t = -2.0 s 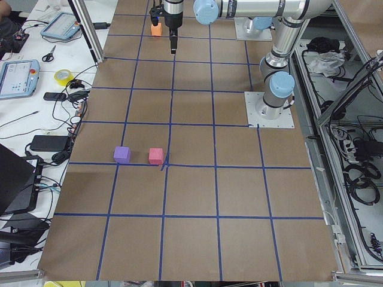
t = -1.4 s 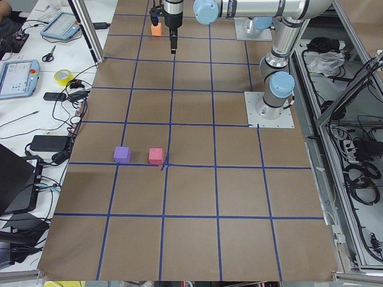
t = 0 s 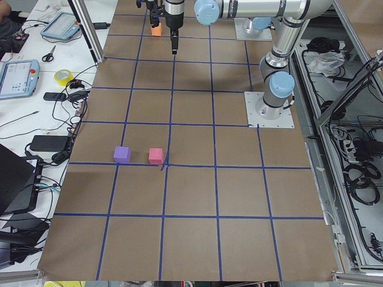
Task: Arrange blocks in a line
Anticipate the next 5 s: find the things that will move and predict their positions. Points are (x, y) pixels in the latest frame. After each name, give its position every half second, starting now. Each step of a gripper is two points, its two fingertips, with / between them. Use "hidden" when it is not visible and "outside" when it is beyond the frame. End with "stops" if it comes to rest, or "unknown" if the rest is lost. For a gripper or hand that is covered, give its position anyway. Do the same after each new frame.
orange block: (156, 29) (156, 29) (155, 29) (156, 37) (157, 47) (159, 55) (159, 58) (160, 59) (161, 59) stops
robot's left gripper: (174, 54)/(174, 42) (174, 54)/(174, 42) (174, 54)/(174, 42) (174, 54)/(174, 42) (174, 54)/(174, 42) (174, 54)/(174, 42) (174, 55)/(173, 43) (174, 56)/(174, 44) (174, 60)/(173, 49) (172, 62)/(172, 51) (171, 63)/(171, 51)
robot's right gripper: (154, 27)/(155, 19) (158, 33)/(159, 25) (156, 32)/(156, 27) (151, 34)/(152, 29) (157, 51)/(159, 46) (160, 61)/(161, 55) (161, 62)/(161, 56) (161, 62)/(162, 56) (162, 63)/(162, 57) (163, 64)/(163, 58) (160, 58)/(160, 49)

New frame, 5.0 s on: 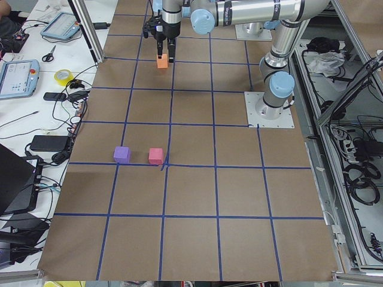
orange block: (162, 61) (162, 61) (162, 61) (162, 61) (162, 61) (162, 61) (161, 64) (150, 81) (140, 98) (139, 116) (140, 133)
robot's left gripper: (171, 63)/(170, 51) (155, 62)/(156, 50) (143, 59)/(144, 48) (148, 59)/(149, 49) (154, 62)/(156, 52) (160, 68)/(162, 58) (160, 67)/(161, 61) (150, 78)/(150, 73) (135, 108)/(137, 102) (129, 133)/(131, 126) (133, 150)/(135, 143)
robot's right gripper: (160, 57)/(160, 48) (158, 28)/(159, 20) outside outside stops

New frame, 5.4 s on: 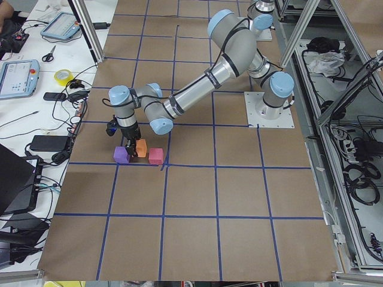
orange block: (140, 148) (141, 150) (142, 152) (142, 153) (142, 153) (141, 155) stops
robot's left gripper: (136, 156)/(138, 149) (138, 158)/(140, 151) (139, 160)/(141, 152) (137, 159)/(140, 149) (135, 159)/(139, 146) (136, 164)/(140, 151) (133, 146)/(137, 131) (137, 101)/(143, 88) (160, 64)/(162, 51) (174, 51)/(171, 39) (176, 48)/(172, 36)

